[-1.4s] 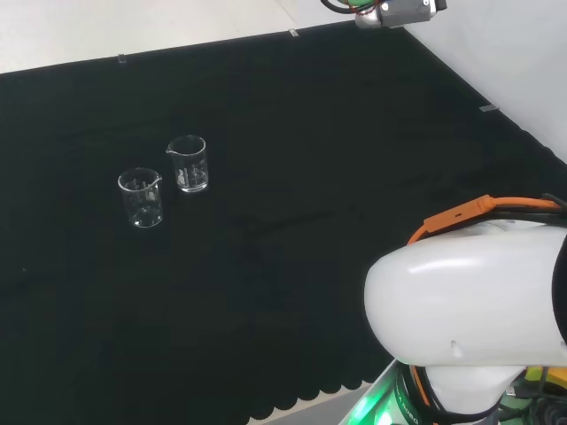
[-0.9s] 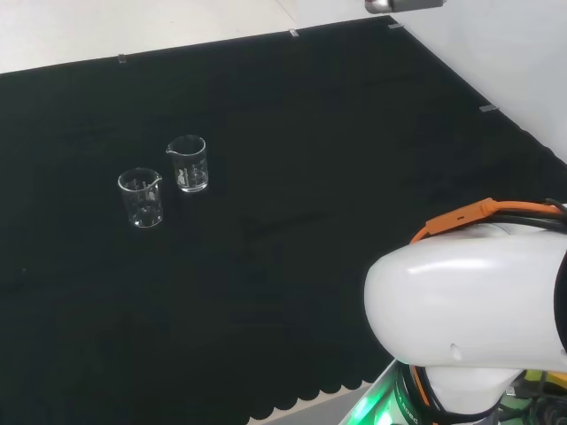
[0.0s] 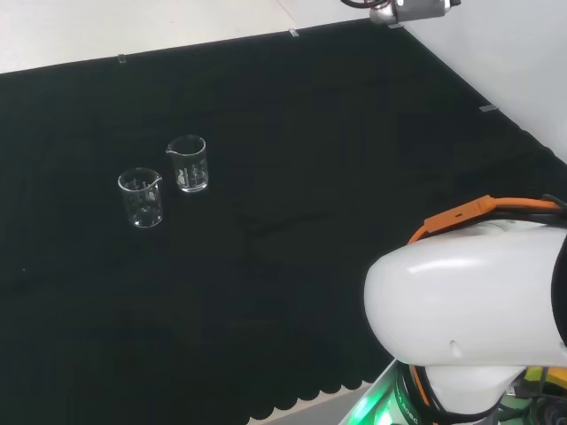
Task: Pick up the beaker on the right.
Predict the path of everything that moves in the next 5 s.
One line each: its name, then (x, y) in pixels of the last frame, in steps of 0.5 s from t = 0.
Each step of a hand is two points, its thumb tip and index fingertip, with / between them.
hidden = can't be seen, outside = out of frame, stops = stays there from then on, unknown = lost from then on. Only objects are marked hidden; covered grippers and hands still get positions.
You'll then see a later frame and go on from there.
black and white robot hand: outside (288, 7)/(299, 0) (270, 36)/(280, 2) (252, 71)/(259, 40) (233, 86)/(237, 46) (218, 118)/(218, 79) (205, 133)/(200, 95) (202, 143)/(196, 105) (203, 153)/(196, 115) (201, 158)/(195, 119) (195, 163)/(185, 123)

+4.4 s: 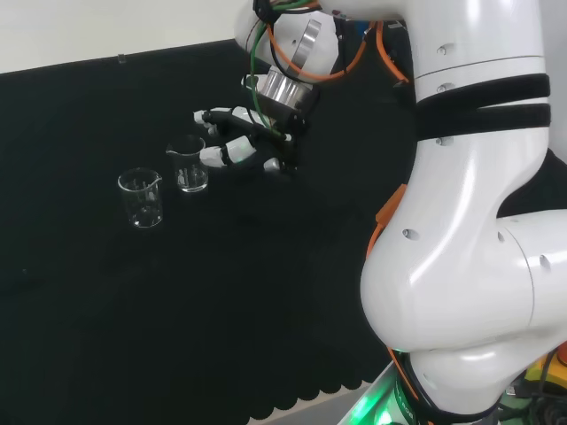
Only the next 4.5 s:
clear glass beaker: (189, 164) (189, 164) (189, 164) (189, 164) (189, 164) (189, 164) (189, 165) (189, 163) (192, 154) (195, 148)
black and white robot hand: (202, 157)/(197, 118) (196, 162)/(186, 122) (192, 165)/(183, 125) (188, 167)/(180, 128) (185, 169)/(177, 130) (182, 170)/(173, 131) (180, 173)/(173, 140) (178, 172)/(176, 147) (179, 164)/(179, 138) (183, 159)/(180, 132)

